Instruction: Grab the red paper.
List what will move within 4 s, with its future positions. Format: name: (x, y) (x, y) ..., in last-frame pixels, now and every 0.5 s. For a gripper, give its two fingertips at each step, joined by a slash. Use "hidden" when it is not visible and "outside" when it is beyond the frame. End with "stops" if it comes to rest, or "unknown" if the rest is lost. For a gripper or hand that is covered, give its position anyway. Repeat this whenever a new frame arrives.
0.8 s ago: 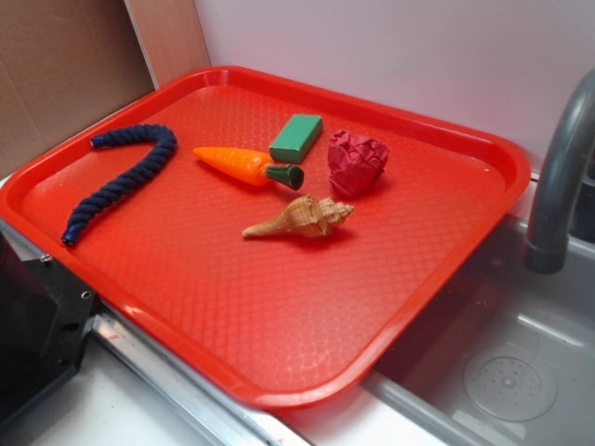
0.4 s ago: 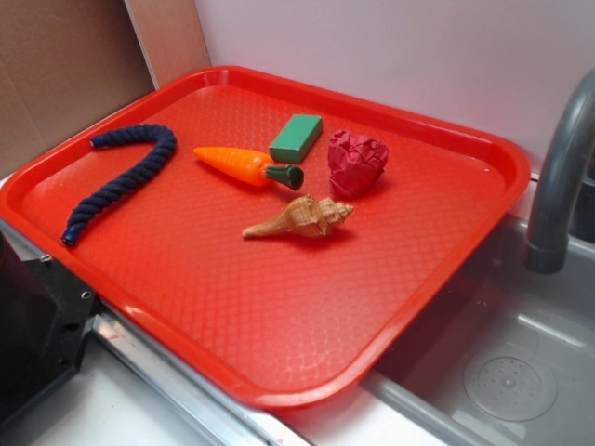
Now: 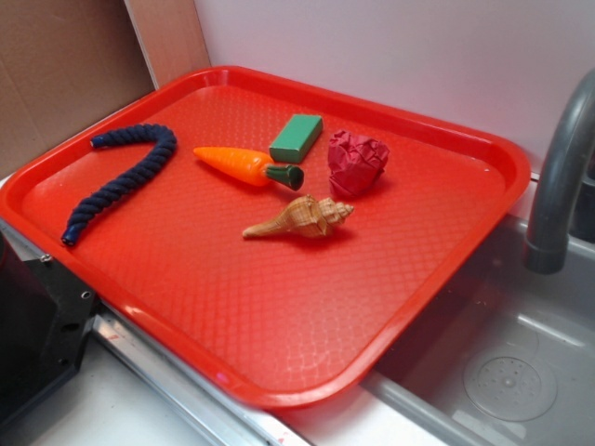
crumpled red paper: (356, 163) (356, 163) (356, 163) (356, 163) (356, 163) (349, 159) (337, 152) (294, 103) (230, 26)
robot's right gripper: outside (181, 29)/(251, 43) (273, 77)/(345, 88) (315, 122)/(380, 137) (330, 154)/(391, 173) (339, 161)/(385, 175) (336, 156)/(377, 170) (300, 100)/(343, 115) (233, 30)/(274, 42)

